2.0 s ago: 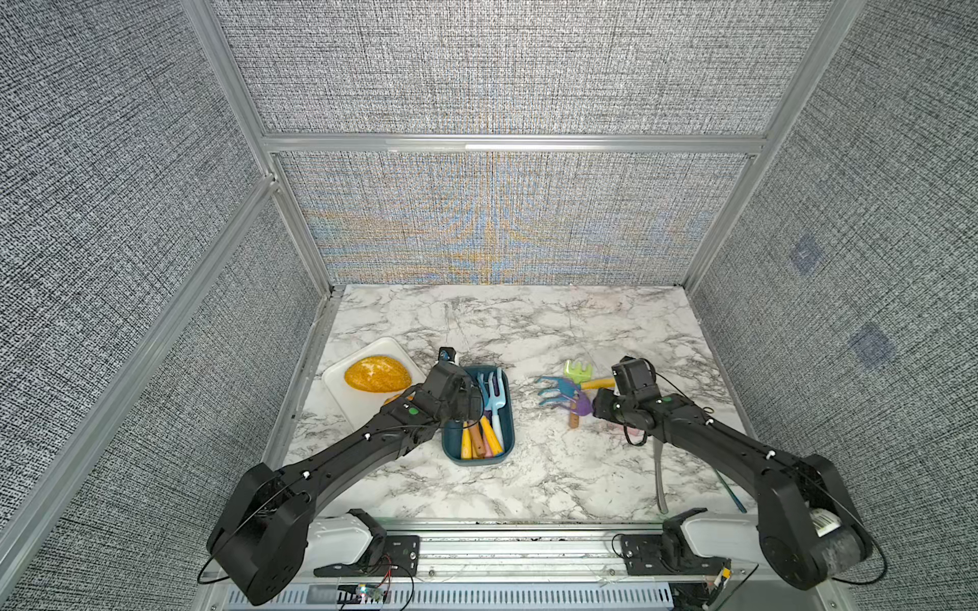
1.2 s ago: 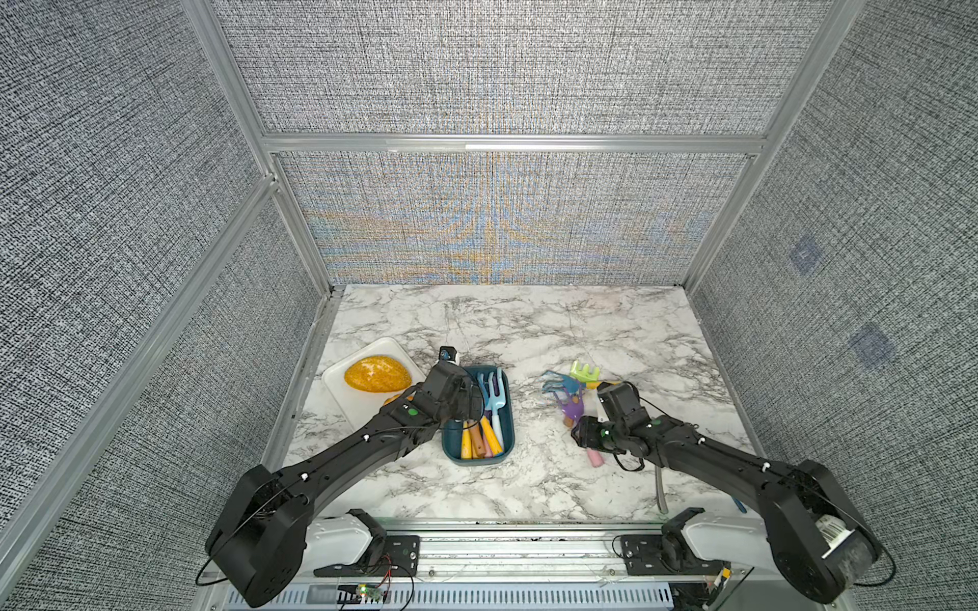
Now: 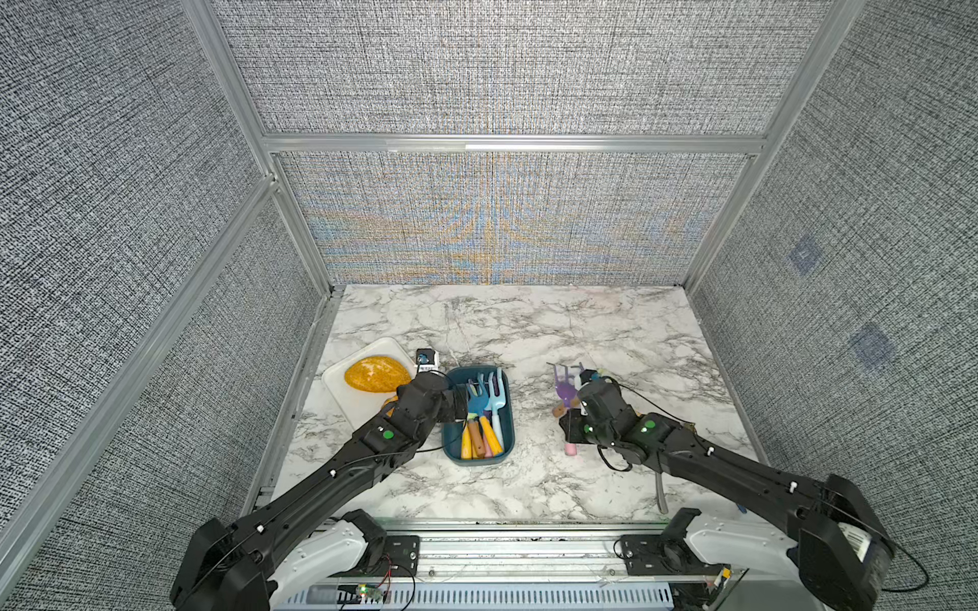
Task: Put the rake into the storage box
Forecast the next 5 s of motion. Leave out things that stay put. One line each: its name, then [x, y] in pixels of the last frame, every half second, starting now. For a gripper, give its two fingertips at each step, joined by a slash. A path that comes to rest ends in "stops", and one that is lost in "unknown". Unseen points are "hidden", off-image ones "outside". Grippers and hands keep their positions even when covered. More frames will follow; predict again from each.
purple rake with pink handle: [569, 409] [494, 405] [474, 414] [466, 419] stops
robot's left gripper: [420, 387]/[461, 387] [398, 388]/[441, 383] [390, 388]/[434, 382] [389, 388]/[433, 382] [390, 388]/[433, 382] [400, 390]/[443, 387] [460, 381]/[499, 391] [506, 384]/[542, 401] [510, 389]/[545, 407] [491, 395]/[527, 414] [465, 385]/[505, 400]
robot's right gripper: [556, 421]/[563, 421] [486, 417]/[493, 416] [469, 426]/[477, 426] [461, 427]/[469, 428] [459, 423]/[472, 425] [476, 399]/[507, 404] [568, 378]/[601, 387] [612, 378]/[642, 394] [601, 393]/[627, 406] [583, 423]/[604, 428] [588, 411]/[596, 411]

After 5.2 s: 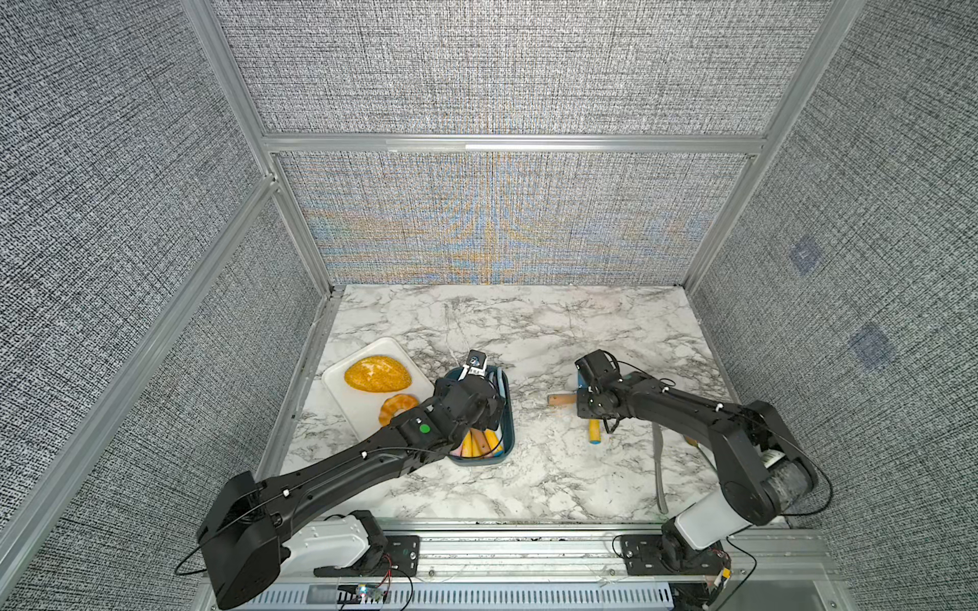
blue rake with yellow handle: [590, 403] [549, 394] [505, 402] [487, 406] stops
robot's left gripper: [457, 383]/[497, 396] [435, 381]/[478, 389] [420, 383]/[464, 386] [417, 382]/[461, 384] [416, 382]/[460, 383] [418, 382]/[462, 384] [448, 376]/[489, 384] [526, 370]/[560, 389] [565, 382]/[587, 402] [567, 401]/[578, 414] [571, 409]/[576, 414]
robot's right gripper: [588, 406]/[593, 407] [552, 393]/[559, 393] [495, 410]/[502, 409] [483, 410]/[489, 410] [487, 418]/[493, 417] [485, 408]/[503, 406] [541, 386]/[575, 388] [605, 387]/[640, 399] [623, 385]/[659, 401] [629, 384]/[665, 401] [635, 383]/[670, 401]

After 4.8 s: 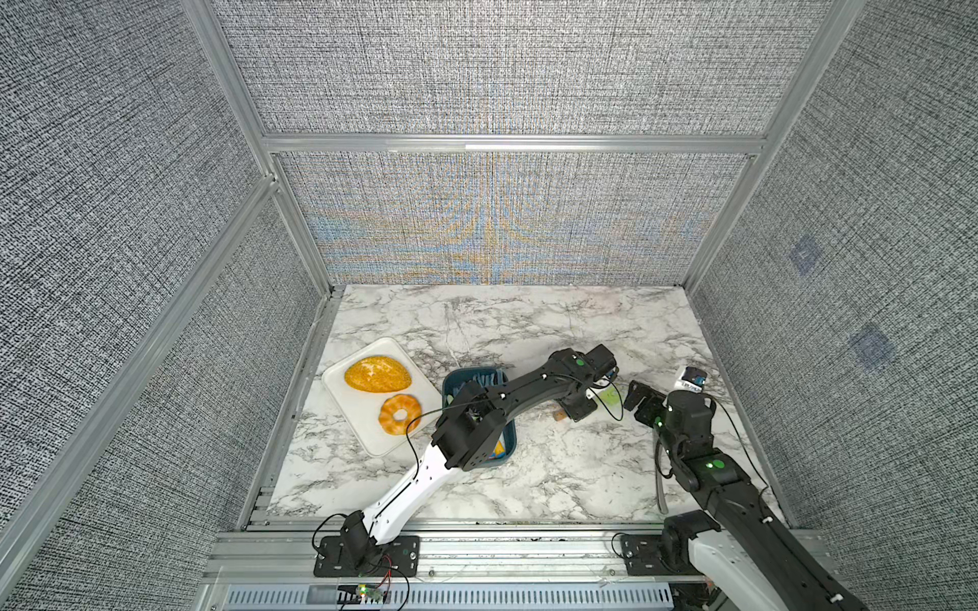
green rake with wooden handle: [588, 403] [570, 405] [539, 405] [496, 405] [479, 412] [473, 416] stops
robot's left gripper: [572, 407]/[577, 414] [562, 412]/[569, 420] [520, 413]/[529, 419] [479, 417]/[490, 420] [472, 425]/[483, 426] [454, 415]/[496, 418] [413, 376]/[457, 376] [364, 373]/[407, 368] [355, 385]/[394, 382] [353, 367]/[391, 364] [355, 368]/[393, 363]
robot's right gripper: [633, 382]/[668, 400] [638, 382]/[674, 401] [626, 386]/[661, 399] [612, 389]/[646, 397] [584, 397]/[613, 395] [540, 407]/[568, 390] [537, 370]/[569, 354] [606, 361]/[645, 357] [632, 374]/[671, 379] [620, 371]/[658, 370] [623, 366]/[661, 366]

